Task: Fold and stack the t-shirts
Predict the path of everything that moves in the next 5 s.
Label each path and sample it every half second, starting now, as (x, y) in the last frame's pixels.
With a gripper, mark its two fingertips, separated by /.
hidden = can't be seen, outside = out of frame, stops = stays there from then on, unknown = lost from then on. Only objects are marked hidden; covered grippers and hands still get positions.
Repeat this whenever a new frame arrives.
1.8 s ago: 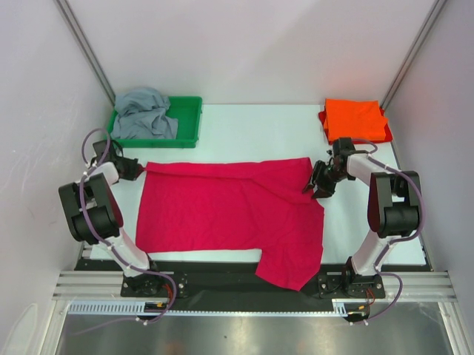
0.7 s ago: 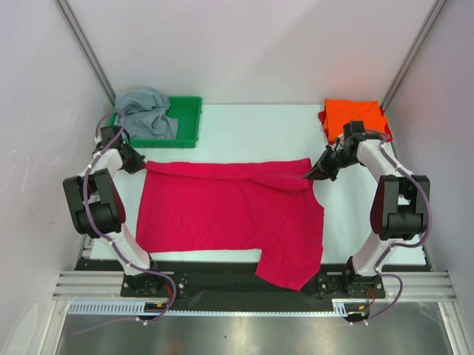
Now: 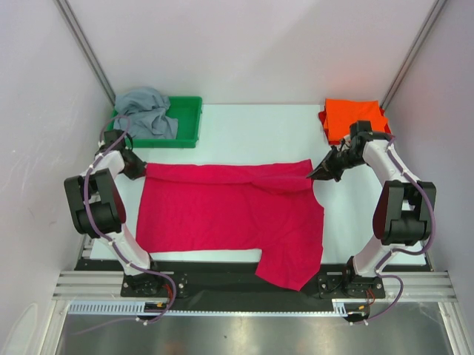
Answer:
robot's left gripper: (145, 174)/(145, 174) (147, 182)/(147, 182) (145, 184)/(145, 184) (141, 190)/(147, 184) (158, 167)/(161, 164) (167, 182)/(169, 180) stops
robot's right gripper: (307, 178)/(307, 178) (308, 185)/(308, 185) (311, 186)/(311, 186) (310, 195)/(311, 196) (289, 185)/(305, 186) (272, 205)/(285, 201) (286, 187)/(286, 187) (288, 164)/(295, 163) (280, 185)/(280, 185) (275, 188)/(279, 188) (276, 187)/(281, 187)

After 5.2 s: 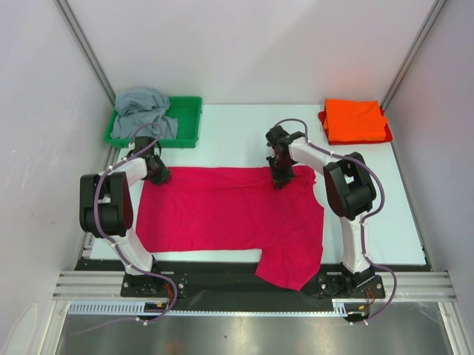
crimson t-shirt: (237, 217) (237, 217) (236, 218) (236, 219) (236, 218) (236, 218) (237, 217) (238, 213) (238, 212) (238, 212) (239, 208)
robot's left gripper: (166, 181)/(169, 179) (166, 181)/(169, 179) (166, 181)/(169, 179) (166, 181)/(169, 179) (164, 178)/(167, 176) (164, 175)/(167, 172) (164, 171)/(166, 170) (163, 172)/(166, 170) (151, 174)/(156, 169) (154, 182)/(158, 179) (155, 181)/(158, 178)
robot's right gripper: (277, 188)/(279, 188) (278, 187)/(278, 187) (263, 207)/(263, 207) (256, 212)/(271, 213) (300, 158)/(315, 163) (299, 163)/(307, 166) (308, 166)/(308, 166) (316, 159)/(316, 159) (318, 160)/(326, 162) (305, 167)/(310, 167) (304, 168)/(310, 169)

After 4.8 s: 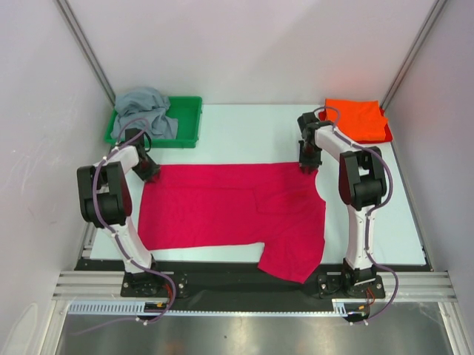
crimson t-shirt: (238, 212) (241, 200) stops
robot's left gripper: (154, 181)/(158, 178) (156, 175)/(159, 171) (152, 167)/(159, 160) (169, 183)/(176, 178) (172, 184)/(179, 180) (172, 185)/(180, 180) stops
robot's right gripper: (305, 172)/(310, 172) (301, 157)/(307, 157) (307, 151)/(323, 154) (303, 187)/(310, 189) (300, 183)/(305, 185) (294, 170)/(299, 172) (300, 166)/(306, 169) (305, 182)/(309, 184) (305, 181)/(311, 184) (305, 183)/(305, 183) (305, 180)/(305, 180)

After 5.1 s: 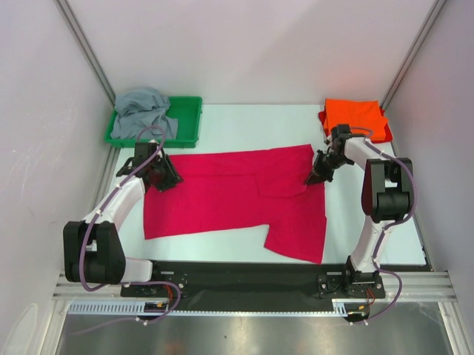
robot's left gripper: (176, 185)/(183, 181) (175, 185)/(182, 181) (157, 202)/(164, 196) (157, 215)/(164, 209) (160, 211)/(168, 206) (163, 212)/(171, 207) (153, 223)/(161, 215) (142, 242)/(146, 232) (144, 243)/(147, 235) (145, 234)/(145, 234) (138, 220)/(138, 220)
robot's right gripper: (305, 184)/(305, 184) (307, 192)/(309, 193) (304, 202)/(319, 206) (313, 254)/(322, 258) (313, 258)/(322, 264) (319, 261)/(320, 262) (313, 248)/(313, 248) (309, 240)/(309, 240) (312, 237)/(312, 237) (312, 238)/(312, 238) (313, 212)/(313, 212)

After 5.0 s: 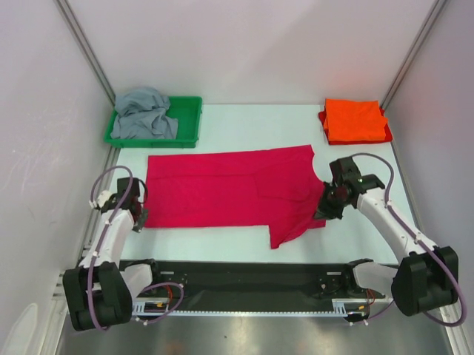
crimson t-shirt: (238, 192) (236, 183) (236, 189) (236, 187) (237, 186) (237, 183) (236, 180) stops
robot's left gripper: (140, 225)/(140, 225) (135, 209)/(135, 209) (143, 222)/(143, 222) (144, 228)/(144, 228) (142, 222)/(142, 222) (140, 201)/(140, 201) (145, 190)/(145, 190) (147, 184)/(147, 184) (148, 180)/(148, 180) (148, 181)/(149, 180) (140, 179)/(148, 174)
robot's right gripper: (314, 217)/(314, 217) (321, 189)/(321, 189) (331, 206)/(331, 206) (342, 224)/(342, 224) (339, 222)/(339, 222) (332, 182)/(332, 182) (331, 162)/(331, 162) (328, 158)/(328, 158) (326, 161)/(326, 161) (325, 158)/(325, 158) (323, 158)/(323, 158)

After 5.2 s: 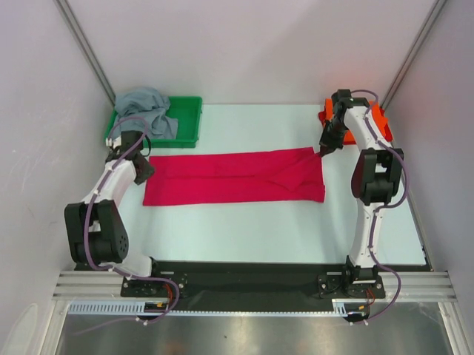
robot's left gripper: (144, 179)/(148, 176) (155, 187)/(158, 185) (156, 191)/(159, 188) (156, 190)/(159, 188) (156, 190)/(159, 188) (156, 190)/(158, 188) (156, 194)/(159, 191) stops
robot's right gripper: (321, 156)/(321, 156) (312, 145)/(323, 150) (291, 174)/(304, 178) (281, 185)/(290, 188) (284, 186)/(294, 189) (287, 181)/(287, 181) (272, 142)/(281, 145) (287, 151)/(294, 152) (270, 156)/(279, 157) (272, 158)/(276, 158) (274, 158)/(274, 158)

